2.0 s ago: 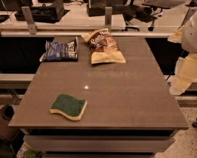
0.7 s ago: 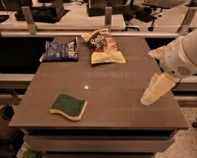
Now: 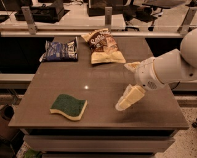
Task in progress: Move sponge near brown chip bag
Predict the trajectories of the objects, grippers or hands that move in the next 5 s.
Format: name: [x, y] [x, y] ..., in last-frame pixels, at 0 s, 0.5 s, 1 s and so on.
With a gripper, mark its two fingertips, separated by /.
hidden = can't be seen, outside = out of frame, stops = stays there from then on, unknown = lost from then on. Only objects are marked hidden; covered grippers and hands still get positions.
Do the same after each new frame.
green and yellow sponge: [69, 107] [69, 107] [69, 107] [69, 107] [69, 107] [69, 107] [69, 107] [68, 106] [67, 102] [67, 101] [72, 98]
robot gripper: [125, 65]/[118, 108] [115, 70]/[108, 112] [107, 75]/[100, 117] [100, 78]/[94, 121] [96, 80]/[91, 123] [92, 84]/[84, 127] [86, 88]/[77, 127] [82, 90]/[72, 120] [78, 94]/[71, 113] [78, 93]/[72, 111] [83, 91]/[77, 107]

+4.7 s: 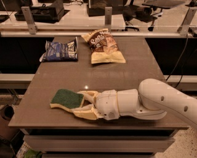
green and yellow sponge: [67, 101] [75, 97] [82, 93] [102, 80] [114, 71] [125, 63] [135, 57] [141, 52] [141, 52] [139, 52] [139, 52]
robot gripper: [78, 93]/[72, 110] [85, 89]/[79, 106] [93, 86]/[87, 102] [112, 75]/[105, 88] [124, 67]/[117, 79] [135, 60]/[127, 70] [145, 54]/[135, 63] [151, 49]/[141, 57] [150, 51]/[139, 57] [148, 52]/[138, 58] [148, 53]/[137, 58]

